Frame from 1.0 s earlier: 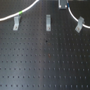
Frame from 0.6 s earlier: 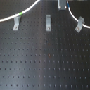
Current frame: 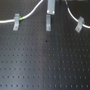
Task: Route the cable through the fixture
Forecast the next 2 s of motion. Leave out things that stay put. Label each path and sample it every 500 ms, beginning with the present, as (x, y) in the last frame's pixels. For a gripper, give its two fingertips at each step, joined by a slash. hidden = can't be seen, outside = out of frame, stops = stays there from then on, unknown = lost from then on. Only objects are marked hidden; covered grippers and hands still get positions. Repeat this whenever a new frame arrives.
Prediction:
white cable with colored tape: (42, 1) (43, 1) (46, 1) (46, 9) (45, 16)
robot gripper: outside outside (49, 3)/(49, 1) (47, 12)/(47, 9) (45, 18)/(45, 15)

